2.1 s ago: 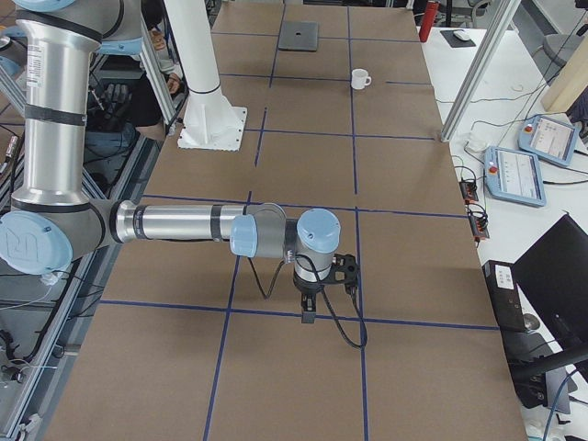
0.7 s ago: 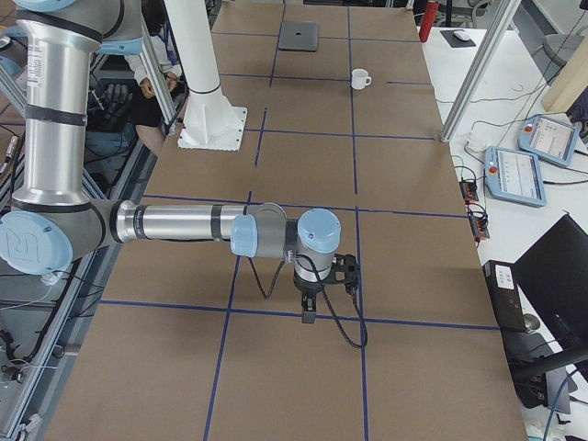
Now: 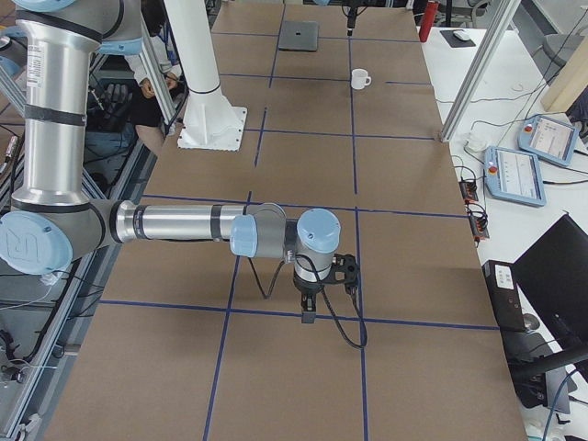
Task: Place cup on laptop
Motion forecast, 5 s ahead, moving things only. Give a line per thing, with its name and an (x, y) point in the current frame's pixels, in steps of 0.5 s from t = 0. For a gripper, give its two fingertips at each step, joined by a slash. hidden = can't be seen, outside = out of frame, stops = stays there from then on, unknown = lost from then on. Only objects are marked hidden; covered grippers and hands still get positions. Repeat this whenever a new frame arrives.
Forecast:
white cup: (360, 79) (360, 79) (360, 79) (360, 79) (359, 79) (356, 74) (350, 58) (322, 35) (312, 30) (306, 28) (300, 26)
robot's left gripper: (351, 30)/(348, 37) (366, 51)/(364, 59) (372, 68)/(371, 77) (370, 76)/(369, 84) (368, 80)/(366, 88) (367, 84)/(366, 86) (361, 64)/(361, 65) (330, 40)/(330, 42) (311, 27)/(310, 29) stops

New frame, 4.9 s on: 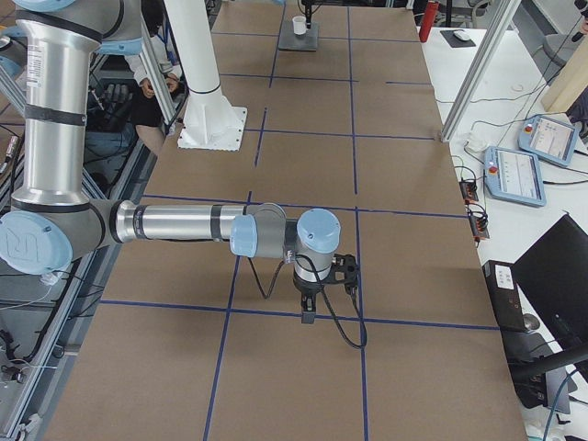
robot's left gripper: (308, 30)/(308, 31) (309, 31)/(309, 32) (309, 31)/(309, 33) (309, 26)/(308, 33) (310, 18)/(309, 24) outside/(313, 2) outside stops

